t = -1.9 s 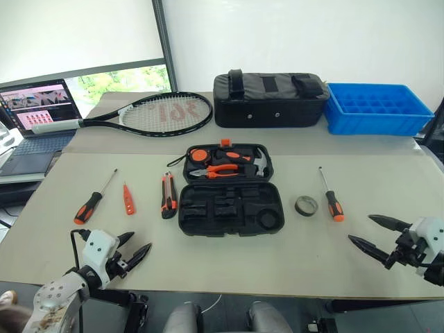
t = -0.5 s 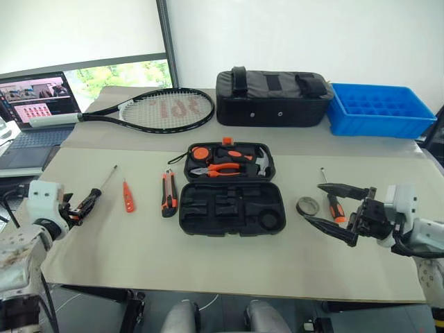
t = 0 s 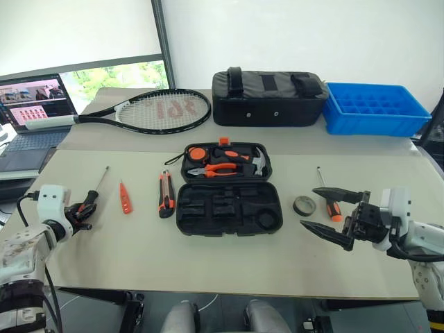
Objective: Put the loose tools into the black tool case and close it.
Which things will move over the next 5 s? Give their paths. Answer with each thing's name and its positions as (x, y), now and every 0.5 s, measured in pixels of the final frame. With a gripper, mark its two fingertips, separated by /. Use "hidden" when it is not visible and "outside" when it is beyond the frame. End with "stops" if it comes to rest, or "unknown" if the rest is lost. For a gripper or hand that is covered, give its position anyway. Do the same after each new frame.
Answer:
black and orange screwdriver: (91, 197) (130, 155) (221, 180) (226, 189) (225, 188) (225, 188) (225, 188) (225, 189) (225, 189) (225, 189) (219, 188)
black and orange screwdriver: (330, 196) (338, 200) (334, 198) (336, 199) (336, 199) (337, 200) (336, 199) (336, 199) (338, 199) (333, 195) (308, 167)
orange voltage tester pen: (125, 197) (133, 194) (130, 196) hidden hidden hidden (132, 195) (133, 195) (134, 195) (134, 195) (126, 197)
left gripper: (83, 204)/(96, 205) (123, 157)/(135, 163) (206, 177)/(206, 185) (211, 185)/(210, 193) (210, 185)/(209, 197) (229, 157)/(226, 173) (232, 183)/(230, 187) (236, 179)/(234, 187) (232, 152)/(231, 170) (220, 163)/(216, 196) (187, 172)/(195, 206)
right gripper: (312, 190)/(300, 221) (319, 188)/(305, 217) (336, 198)/(320, 224) (345, 196)/(326, 223) (343, 191)/(323, 219) (343, 191)/(322, 219) (347, 194)/(326, 221) (351, 200)/(328, 223) (363, 203)/(336, 213) (356, 209)/(339, 213) (328, 177)/(316, 184)

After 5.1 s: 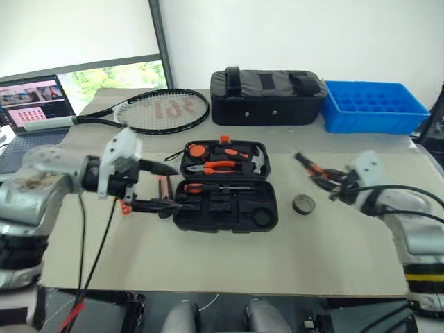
black and orange screwdriver: (302, 160) (242, 188) (234, 196) (233, 196) (234, 196) (234, 196) (237, 196) (236, 196) (238, 197) stops
orange voltage tester pen: (124, 198) (129, 195) (125, 197) (123, 198) (123, 198) (125, 197) (128, 196) (127, 196) (130, 196) (133, 192) (147, 180)
roll of black tape: (303, 205) (309, 207) (305, 206) (303, 205) (304, 205) (305, 206) (307, 207) (307, 207) (309, 208) (311, 208) (313, 209)
left gripper: (179, 173)/(191, 207) (142, 187)/(155, 218) (141, 182)/(155, 214) (146, 180)/(158, 212) (145, 181)/(157, 212) (131, 187)/(151, 210) (89, 194)/(119, 196) (110, 200)/(136, 197) (122, 196)/(142, 193) (129, 193)/(139, 191) (143, 182)/(151, 183)
right gripper: (321, 169)/(310, 177) (267, 183)/(267, 195) (256, 179)/(255, 201) (246, 168)/(243, 191) (241, 192)/(241, 196) (242, 188)/(242, 192) (259, 169)/(255, 199) (296, 164)/(291, 193) (333, 157)/(329, 186) (329, 163)/(328, 194) (330, 168)/(329, 199)

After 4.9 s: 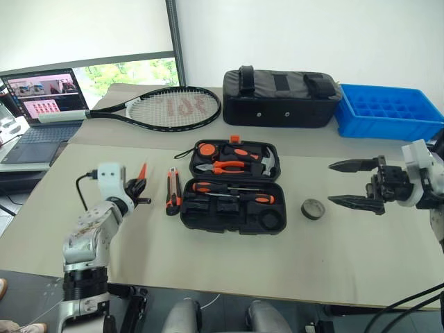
orange voltage tester pen: (139, 178) (175, 189) (210, 199) stops
left gripper: (136, 180)/(145, 180) (173, 188)/(176, 192) (210, 196)/(207, 204) (215, 182)/(213, 195) (223, 185)/(221, 191) (219, 194)/(217, 199) (214, 177)/(212, 181) (173, 168)/(188, 168) (155, 176)/(177, 172) (165, 183)/(183, 181) (164, 185)/(177, 182)
right gripper: (328, 166)/(327, 198) (339, 172)/(337, 205) (349, 178)/(347, 212) (349, 177)/(347, 211) (348, 176)/(346, 209) (348, 177)/(346, 211) (348, 178)/(345, 212) (344, 175)/(343, 209) (339, 174)/(338, 206) stops

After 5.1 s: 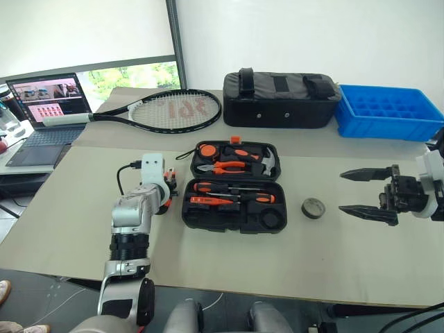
black and orange screwdriver: (227, 188) (227, 188) (227, 188) (225, 188) (225, 188) (226, 191) (227, 197) stops
orange voltage tester pen: (212, 200) (212, 200) (212, 200) (211, 201) (210, 201) (212, 205) (213, 211) stops
orange and black utility knife: (166, 191) (175, 163) (214, 202) (219, 212) (221, 214) (224, 221) (226, 226) stops
left gripper: (163, 185)/(175, 182) (174, 151)/(187, 156) (223, 194)/(221, 207) (229, 207)/(226, 219) (232, 209)/(230, 222) (233, 213)/(230, 226) (242, 210)/(240, 216) (242, 210)/(241, 219) (244, 214)/(242, 219) (246, 212)/(243, 218) (243, 220)/(240, 224)
right gripper: (339, 176)/(339, 207) (341, 165)/(340, 197) (345, 161)/(344, 193) (346, 170)/(345, 202) (347, 170)/(346, 203) (347, 171)/(345, 204) stops

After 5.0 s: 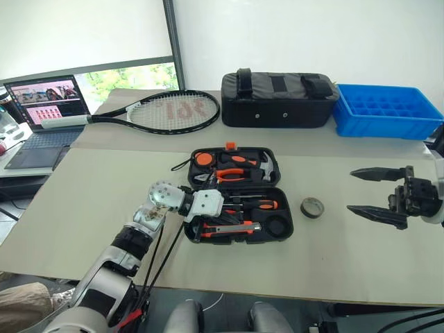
roll of black tape: (312, 207) (311, 207) (309, 206) (307, 205) (306, 205) (304, 205) (301, 204) (284, 211) (272, 225) stops
left gripper: (243, 220)/(240, 224) (241, 219)/(239, 224) (221, 196)/(219, 200) (183, 193)/(183, 196) (172, 202)/(172, 209) (173, 202)/(173, 221) (174, 201)/(174, 233) (173, 198)/(173, 236) (172, 195)/(172, 233) (170, 193)/(171, 230) (171, 186)/(173, 216)
right gripper: (350, 173)/(346, 206) (348, 175)/(345, 208) (341, 177)/(338, 210) (327, 185)/(325, 217) (315, 200)/(315, 227) (308, 203)/(307, 220) (302, 205)/(300, 214) (280, 213)/(281, 223) (265, 216)/(271, 240) (265, 199)/(271, 233) (267, 187)/(271, 214)

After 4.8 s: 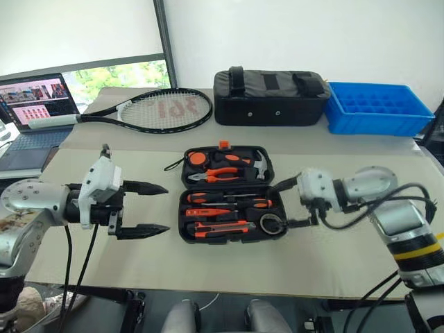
black tool case: (232, 196) (230, 196) (228, 196) (228, 187) (230, 177) (230, 169) (229, 177) (228, 191) (227, 194) (227, 184) (227, 176)
black and orange screwdriver: (222, 197) (220, 197) (218, 198) (218, 192) (220, 184) (221, 179) (221, 180) hidden hidden hidden hidden
black and orange screwdriver: (239, 204) (238, 204) (236, 205) (236, 199) (237, 192) (236, 187) (235, 189) hidden hidden hidden hidden
orange voltage tester pen: (209, 212) (207, 213) (205, 214) (205, 207) (207, 199) (207, 192) (206, 192) hidden hidden hidden hidden
orange and black utility knife: (221, 228) (220, 229) (218, 230) (218, 224) (218, 215) (216, 208) (215, 208) hidden hidden hidden hidden
roll of black tape: (271, 225) (270, 225) (269, 225) (268, 220) (268, 212) (265, 208) (263, 210) hidden hidden hidden hidden
left gripper: (169, 192)/(170, 228) (176, 178)/(177, 198) (183, 163)/(184, 169) (184, 160)/(184, 165) (184, 154)/(184, 159) (185, 150)/(185, 155) (180, 158)/(183, 163) (160, 176)/(167, 191) (172, 169)/(179, 190) (202, 159)/(207, 180) (213, 164)/(219, 183)
right gripper: (268, 191)/(273, 225) (266, 179)/(268, 198) (264, 167)/(264, 171) (267, 161)/(267, 166) (270, 155)/(270, 159) (276, 153)/(275, 158) (281, 162)/(277, 168) (298, 192)/(293, 205) (281, 213)/(277, 229) (266, 193)/(261, 207) (264, 184)/(253, 195)

